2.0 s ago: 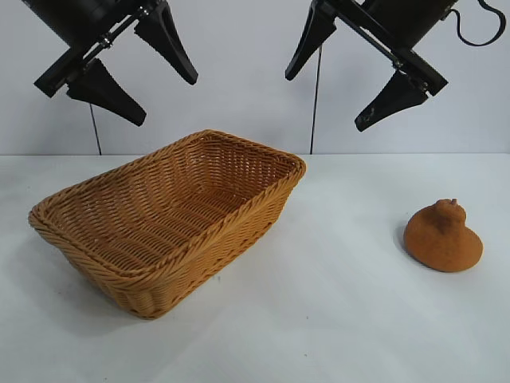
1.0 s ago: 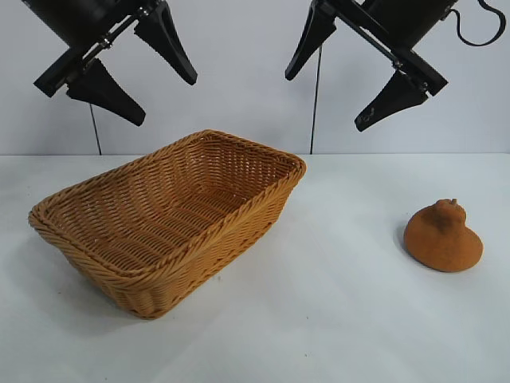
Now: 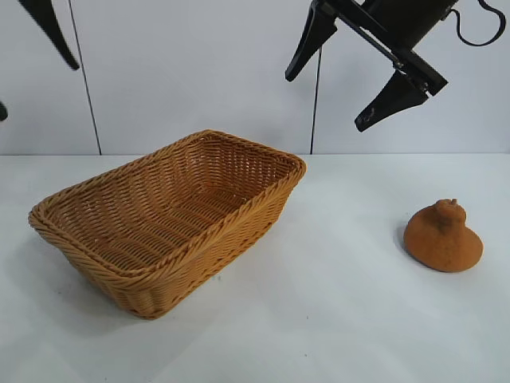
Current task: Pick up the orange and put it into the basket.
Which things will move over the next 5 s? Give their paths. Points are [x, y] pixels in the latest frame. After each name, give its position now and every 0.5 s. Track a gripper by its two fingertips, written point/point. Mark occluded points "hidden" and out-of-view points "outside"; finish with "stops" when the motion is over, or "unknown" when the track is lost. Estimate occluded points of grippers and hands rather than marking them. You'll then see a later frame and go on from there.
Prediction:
brown wicker basket: [167, 222] [167, 222] [167, 222] [167, 222] [165, 221] [200, 161] [233, 177] [236, 208] [236, 220] stops
left gripper: [5, 117]/[77, 68] [0, 223]/[53, 181] [22, 258]/[79, 206] [51, 319]/[105, 260] [84, 285]/[93, 259] [90, 199]/[107, 192] [114, 189]/[133, 186] [113, 207]/[144, 200] [102, 201]/[159, 184] [54, 132]/[122, 125] [1, 97]/[59, 96]

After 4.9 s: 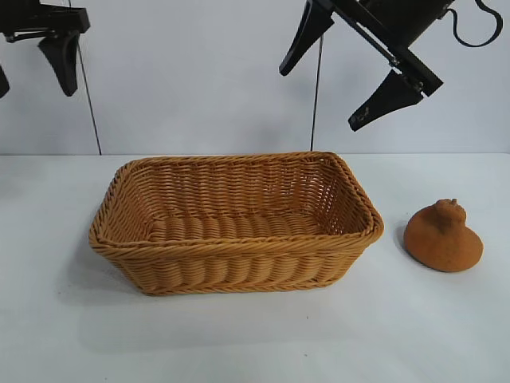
knobbed orange fruit: [443, 237] [443, 237] [443, 237] [443, 237] [443, 237] [443, 237] [443, 237] [443, 237] [444, 235] [430, 176] [397, 97]
left gripper: [2, 96]/[70, 95] [0, 102]/[6, 102] outside outside outside outside outside outside outside outside outside
right gripper: [282, 74]/[351, 128] [282, 74]/[351, 129] [283, 75]/[352, 130] [283, 75]/[352, 130] [300, 61]/[372, 103] [374, 78]/[456, 96] [410, 128]/[494, 141] [407, 207]/[488, 216] [422, 247]/[473, 239] [416, 186]/[450, 173] [382, 106]/[418, 91]

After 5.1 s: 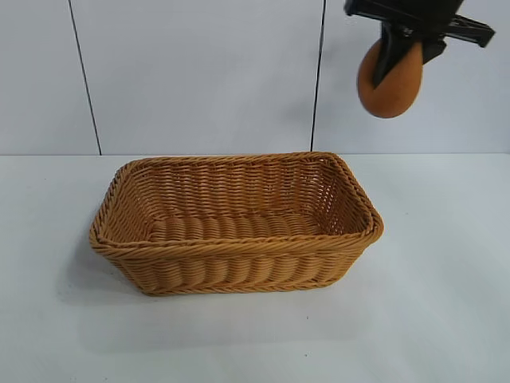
knobbed orange fruit: [390, 77] [285, 119] [242, 187] [237, 220] stops
right gripper: [374, 87]/[410, 72] [272, 131]/[305, 112] [233, 199]/[259, 180] [204, 225]/[271, 215] [198, 105]/[272, 98] [292, 81]/[363, 73] [393, 94]/[466, 97] [425, 130]/[508, 133] outside outside outside

